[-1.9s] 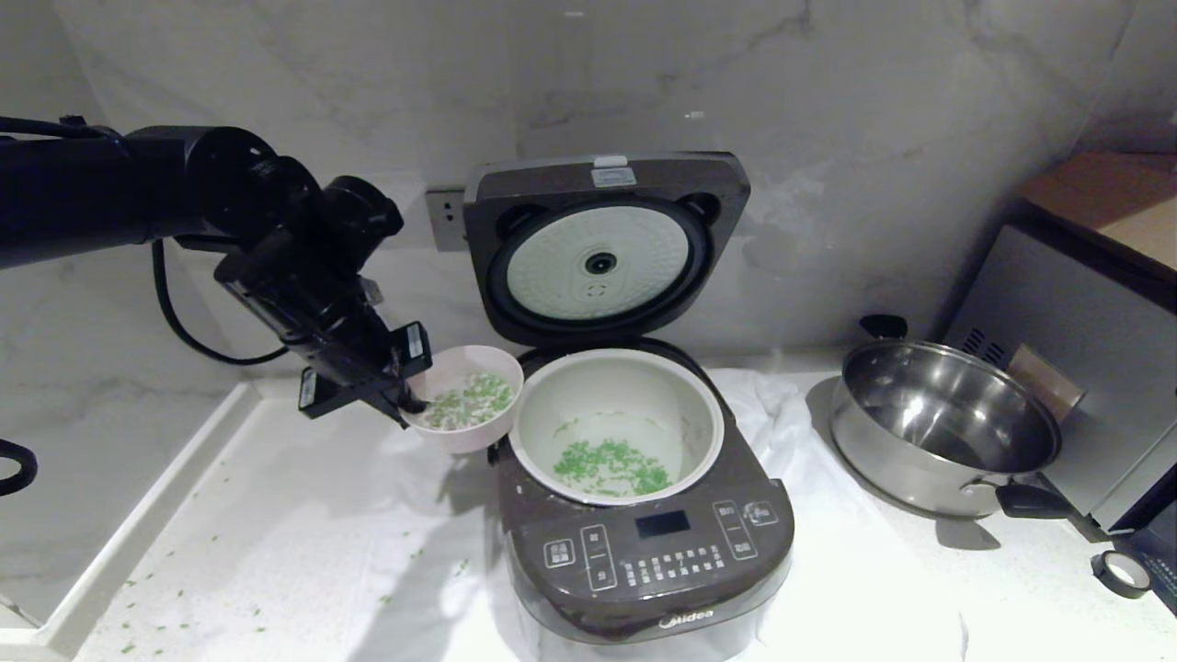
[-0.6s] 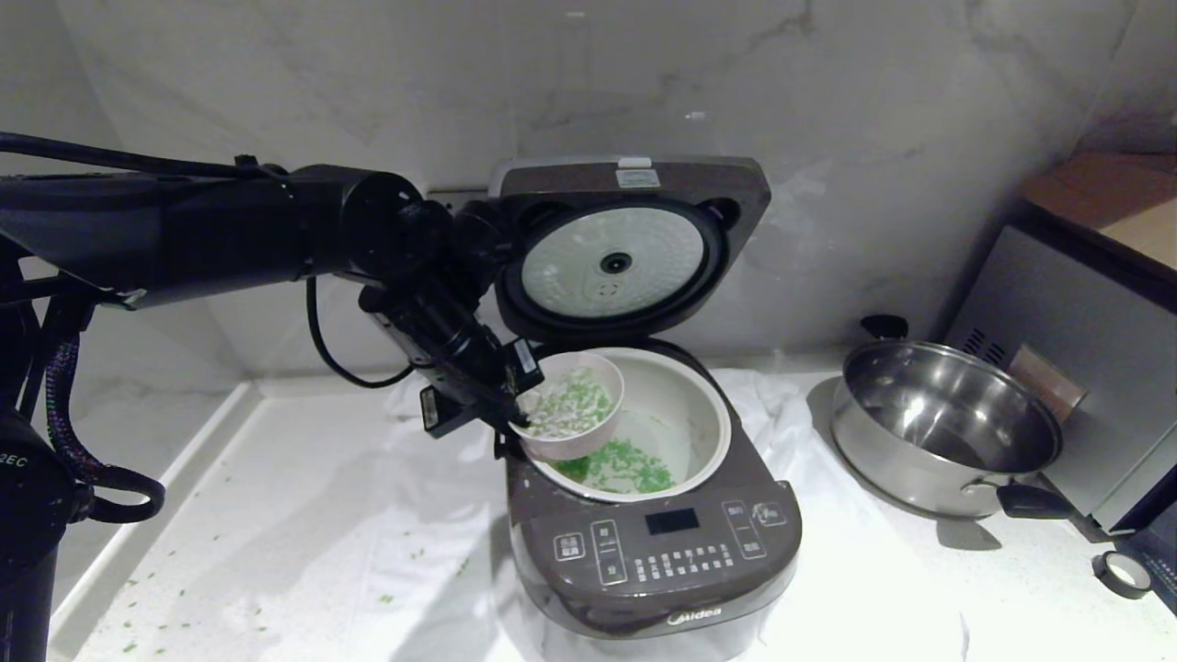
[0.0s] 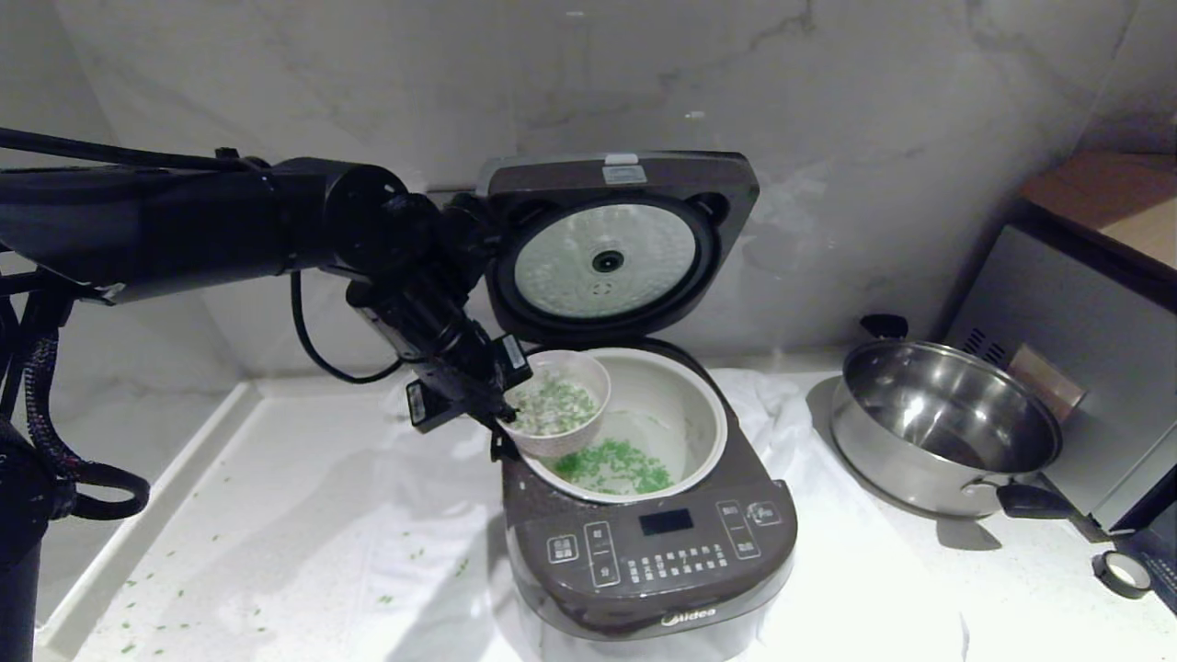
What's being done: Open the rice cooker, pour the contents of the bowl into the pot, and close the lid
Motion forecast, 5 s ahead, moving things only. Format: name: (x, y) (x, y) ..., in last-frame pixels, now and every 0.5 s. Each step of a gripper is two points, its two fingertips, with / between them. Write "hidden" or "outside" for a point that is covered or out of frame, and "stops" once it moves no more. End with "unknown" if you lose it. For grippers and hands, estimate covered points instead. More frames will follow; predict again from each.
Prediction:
pink bowl: (552, 405) (547, 410) (552, 412) (573, 394) (587, 385) (602, 376) (612, 370) (611, 368) (616, 359) (626, 342) (636, 326)
robot's left gripper: (511, 430)/(514, 428) (503, 435)/(506, 433) (505, 436)/(508, 434) (528, 423)/(531, 421) (548, 412)/(551, 410) (558, 407)/(561, 406) (570, 397)/(572, 396) (577, 383)/(580, 382) (579, 395)/(581, 394) (596, 343)/(598, 342) (611, 341)/(612, 340)

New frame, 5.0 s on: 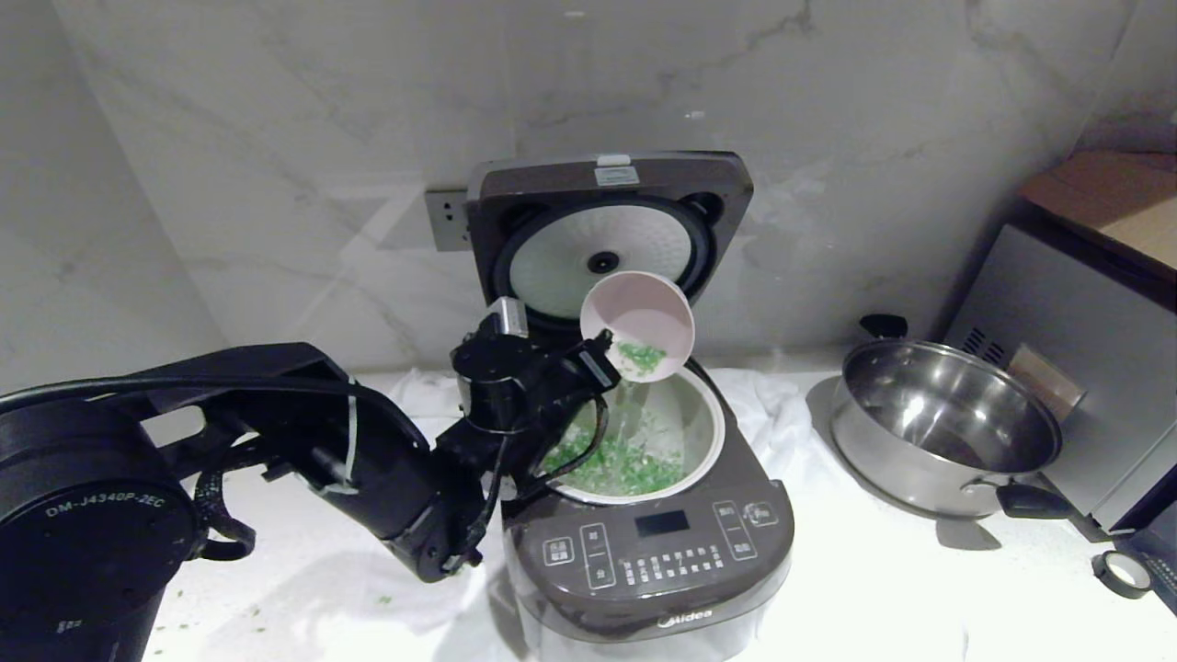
robot's left gripper: (611, 341)/(612, 340) (614, 336)/(616, 335) (612, 335)/(614, 334) (615, 320)/(616, 319) (614, 325)/(616, 324) (606, 317)/(609, 317) (588, 295)/(590, 295) (604, 305)/(606, 306) (599, 315)/(601, 315) (605, 314)/(607, 314) (591, 315)/(594, 316)

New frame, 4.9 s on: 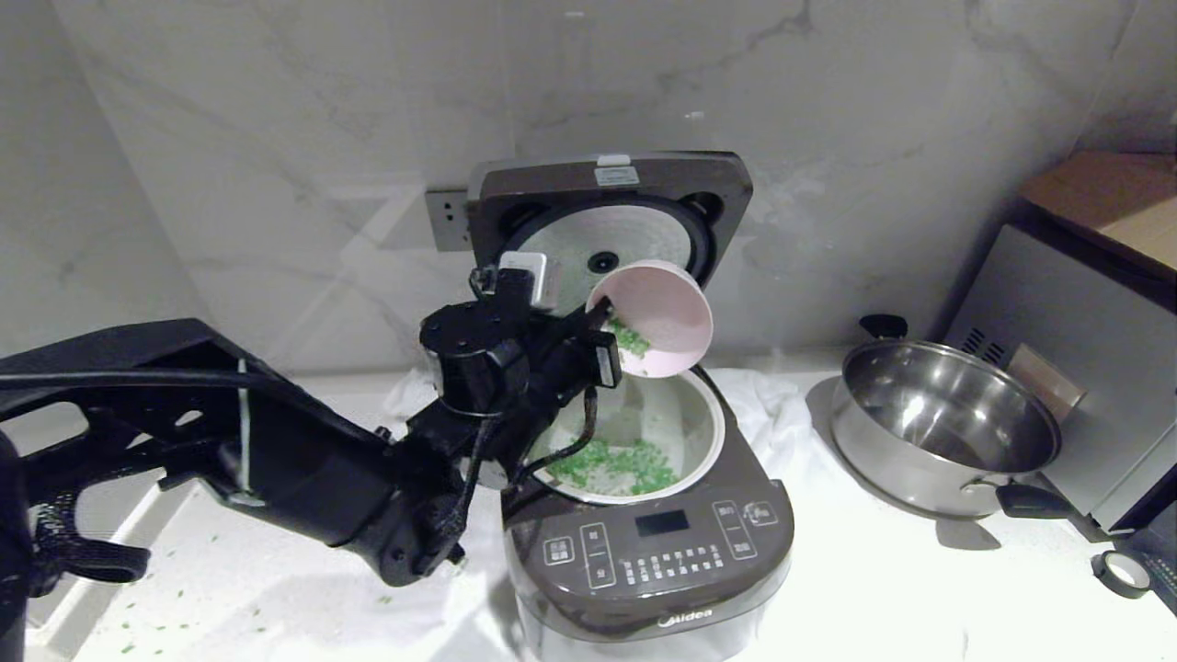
pink bowl: (649, 318) (623, 325) (568, 369) (510, 415) (452, 462) (350, 492) (270, 547) (205, 589) (134, 621) (130, 641) (127, 658)
robot's left gripper: (599, 306)/(602, 307) (571, 312)/(574, 312) (557, 322)/(560, 323) (519, 381)/(522, 381) (407, 450)/(411, 451) (311, 492)/(315, 492) (218, 566)/(222, 565) (161, 627)/(165, 625) outside outside outside

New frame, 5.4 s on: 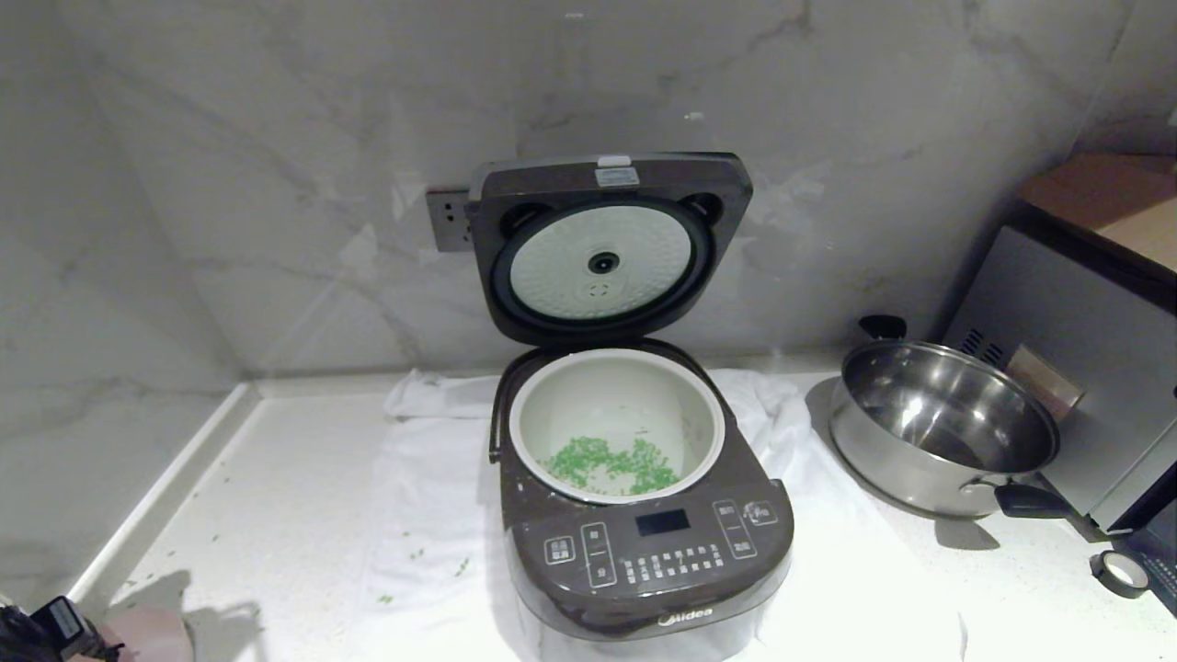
robot's left gripper: outside/(119, 660) outside/(174, 602) (198, 565)/(250, 542) (249, 528)/(251, 529) (74, 525)/(72, 530) outside outside outside outside stops

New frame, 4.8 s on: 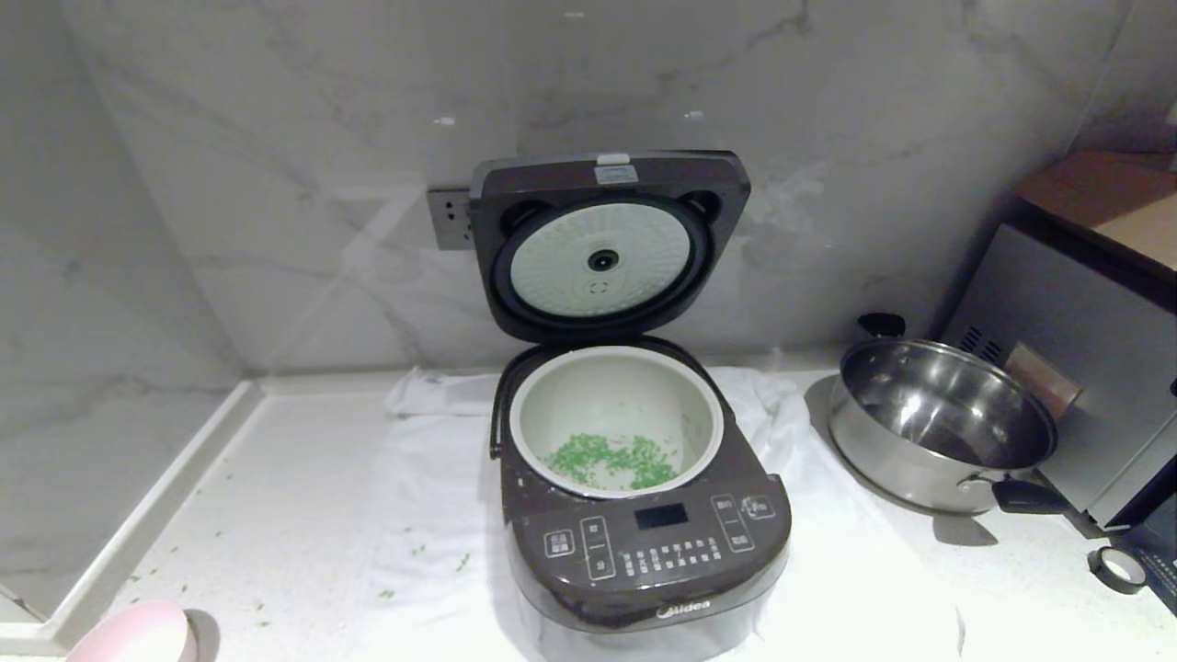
pink bowl: (131, 653) (144, 630) (308, 573) (484, 514) (605, 496) (638, 493) stops
brown rice cooker: (625, 412) (620, 395) (797, 422) (988, 453) (1128, 501) (1166, 515) stops
robot's left gripper: outside outside outside outside outside outside outside outside (7, 555)/(12, 552) outside outside

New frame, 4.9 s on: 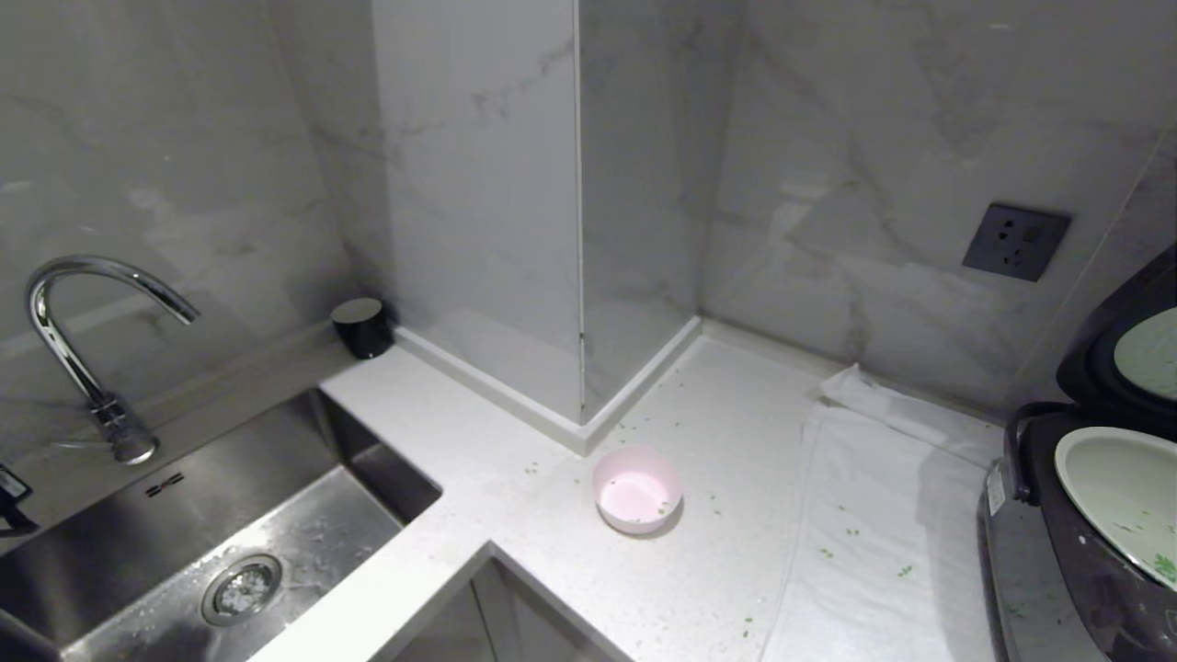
robot's left gripper: outside (2, 500)/(41, 472) (51, 481)/(111, 432) (56, 465)/(123, 409) (46, 470)/(115, 411) (68, 447)/(96, 423) (78, 443)/(86, 436) (82, 454)/(90, 447) (78, 461)/(86, 454) (62, 476)/(101, 443) (51, 490)/(113, 438)

